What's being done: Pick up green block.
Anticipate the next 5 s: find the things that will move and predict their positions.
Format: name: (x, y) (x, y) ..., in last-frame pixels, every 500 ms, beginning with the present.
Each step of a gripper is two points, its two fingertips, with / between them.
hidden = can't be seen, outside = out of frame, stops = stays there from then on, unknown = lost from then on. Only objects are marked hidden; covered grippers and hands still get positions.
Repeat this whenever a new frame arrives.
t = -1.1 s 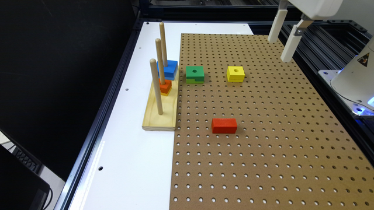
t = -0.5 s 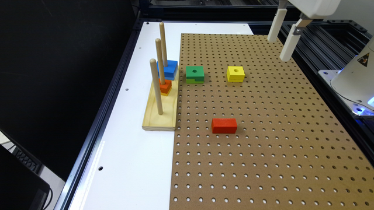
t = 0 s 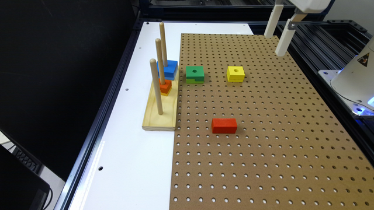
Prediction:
robot gripper: (279, 55)/(268, 37) (272, 49)/(262, 32) (262, 50)/(253, 33) (247, 45)/(240, 29) (233, 40)/(228, 25) (219, 39)/(215, 24) (213, 41)/(209, 26) (210, 40)/(207, 25) (206, 47)/(203, 32) (203, 57)/(201, 42) (201, 64)/(200, 48)

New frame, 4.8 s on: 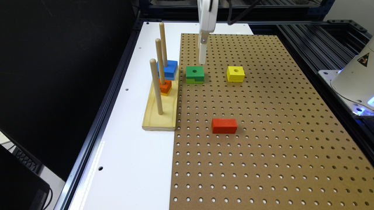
green block: (195, 75) (195, 75) (195, 75) (195, 75) (195, 75) (195, 75) (195, 75) (195, 75) (195, 75) (195, 66) (197, 55)
robot gripper: (202, 62)/(200, 47) (201, 65)/(200, 49) (201, 72)/(200, 55) (199, 76)/(198, 60) (196, 81)/(196, 64) (194, 84)/(194, 67) (195, 86)/(195, 69) (192, 85)/(192, 72) (192, 85)/(192, 73) (192, 76)/(193, 64) (193, 65)/(194, 53)

